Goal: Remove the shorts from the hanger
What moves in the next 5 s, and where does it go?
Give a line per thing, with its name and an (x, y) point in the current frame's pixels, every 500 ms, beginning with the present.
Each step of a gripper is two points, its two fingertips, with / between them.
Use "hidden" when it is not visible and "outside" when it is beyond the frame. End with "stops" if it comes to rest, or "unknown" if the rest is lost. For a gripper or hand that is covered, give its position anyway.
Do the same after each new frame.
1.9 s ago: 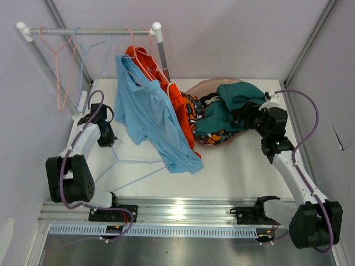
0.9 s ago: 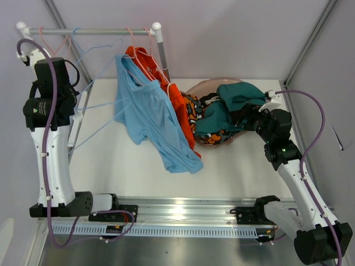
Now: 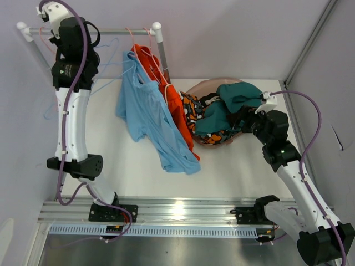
blue wire hanger: (90, 83) (96, 74) (100, 68) (100, 67) (99, 66) (99, 65) (101, 64) (98, 62) (95, 62) (94, 64) (92, 67)
robot's left gripper: (68, 46)/(68, 46) (70, 25)/(70, 25) (82, 28)/(84, 27) (79, 46)/(98, 39) (77, 49)/(103, 40) (112, 81)/(131, 78) (102, 76)/(114, 69) (77, 69)/(90, 56) (61, 77)/(75, 62) (62, 64)/(82, 51) (132, 72)/(146, 68)
robot's right gripper: (227, 115)/(242, 116) (224, 116)/(238, 116) (221, 115)/(236, 115) (220, 116)/(235, 116) (214, 118)/(230, 117) (205, 116)/(222, 113) (206, 118)/(223, 115) (202, 119)/(219, 116) (198, 121)/(215, 117) (198, 122)/(215, 118) (186, 120)/(204, 114)

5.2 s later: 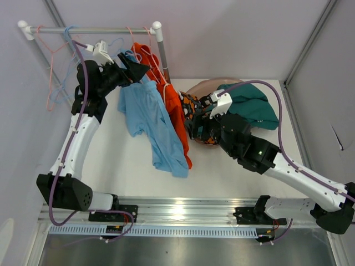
blue wire hanger: (92, 68) (90, 65) (90, 65) (88, 65) (87, 65) (87, 65) (88, 69) (88, 66) (86, 62) (81, 63) (78, 67)
light blue shorts: (149, 116) (146, 111) (143, 109) (142, 109) (141, 109) (141, 109) (139, 108) (140, 112) (139, 110) (139, 119) (136, 148)
orange shorts: (165, 103) (164, 104) (161, 105) (160, 105) (160, 105) (160, 105) (160, 105) (160, 105) (160, 108) (159, 109) (158, 111)
pink wire hanger: (140, 68) (136, 65) (134, 65) (130, 66) (130, 66) (130, 67) (130, 70) (130, 67) (131, 64) (128, 65) (128, 69)
robot's left gripper: (137, 71)/(149, 67) (148, 70)/(149, 69) (146, 71)/(147, 71) (141, 72)/(141, 72) (140, 71)/(140, 71) (139, 74)/(139, 74) (137, 72)/(138, 72) (138, 70)/(138, 70) (140, 65)/(140, 65) (138, 68)/(138, 68) (133, 75)/(138, 69)
robot's right gripper: (186, 121)/(203, 115) (179, 123)/(196, 117) (153, 125)/(169, 116) (142, 128)/(158, 119) (141, 119)/(148, 116) (147, 132)/(147, 132) (148, 148)/(148, 148) (140, 118)/(140, 118) (143, 88)/(143, 88) (147, 123)/(147, 123) (145, 151)/(145, 151)

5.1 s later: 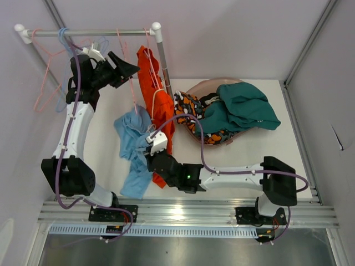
light blue shorts: (135, 151) (156, 161) (244, 115) (234, 77) (229, 102) (229, 110) stops
orange shorts: (158, 111) (156, 105) (160, 111) (160, 112) (160, 112) (160, 112) (159, 111) (157, 109) (152, 104) (151, 104) (147, 100)
pink wire hanger: (153, 69) (153, 69) (153, 69) (153, 69) (153, 69) (153, 69) (152, 68) (152, 67) (150, 65) (146, 64) (137, 61)
robot's left gripper: (132, 76)/(139, 69) (122, 82)/(135, 73) (106, 86)/(123, 82) (108, 101)/(125, 101) (124, 92)/(139, 93) (135, 73)/(151, 69) (143, 67)/(157, 62) (155, 63)/(155, 63) (152, 63)/(152, 63) (148, 61)/(148, 61) (138, 57)/(138, 57)
robot's right gripper: (146, 151)/(146, 151) (174, 127)/(174, 127) (248, 32)/(248, 33) outside (233, 81)/(246, 84) (225, 112)/(245, 117) (220, 121)/(240, 124) (216, 124)/(237, 124) (165, 130)/(186, 119) (138, 129)/(158, 119) (151, 118)/(153, 117)

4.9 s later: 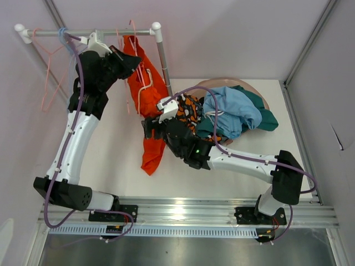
orange shorts: (149, 101) (143, 99) (154, 118) (149, 128) (161, 141) (220, 163) (242, 84) (239, 90) (233, 103) (232, 110) (233, 111)
pink wire hanger: (138, 61) (136, 61) (135, 65) (128, 68) (128, 66) (134, 62) (135, 66) (140, 69) stops
robot's left gripper: (140, 58)/(140, 58) (138, 57)/(138, 57) (136, 55)/(136, 55) (126, 59)/(126, 59) (125, 59)/(125, 59) (133, 51)/(133, 51) (129, 57)/(136, 52) (123, 61)/(138, 52) (113, 64)/(128, 59) (112, 77)/(127, 72) (108, 89)/(125, 85)
robot's right gripper: (143, 121)/(159, 115) (153, 131)/(153, 131) (162, 153)/(162, 153) (147, 87)/(147, 87) (170, 136)/(170, 136) (221, 88)/(221, 88) (282, 3)/(282, 3) outside (238, 50)/(238, 50) (215, 108)/(215, 108) (210, 102)/(229, 105)

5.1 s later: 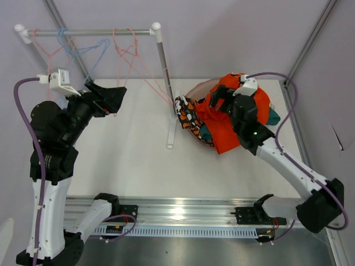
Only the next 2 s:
robot's left gripper: (107, 90)/(125, 87) (96, 107)/(117, 106) (106, 140)/(126, 140) (110, 141)/(129, 142) (107, 141)/(126, 140)
robot's right gripper: (213, 93)/(233, 96) (231, 114)/(251, 115) (272, 141)/(287, 139) (278, 149)/(296, 148) (275, 151)/(293, 150)

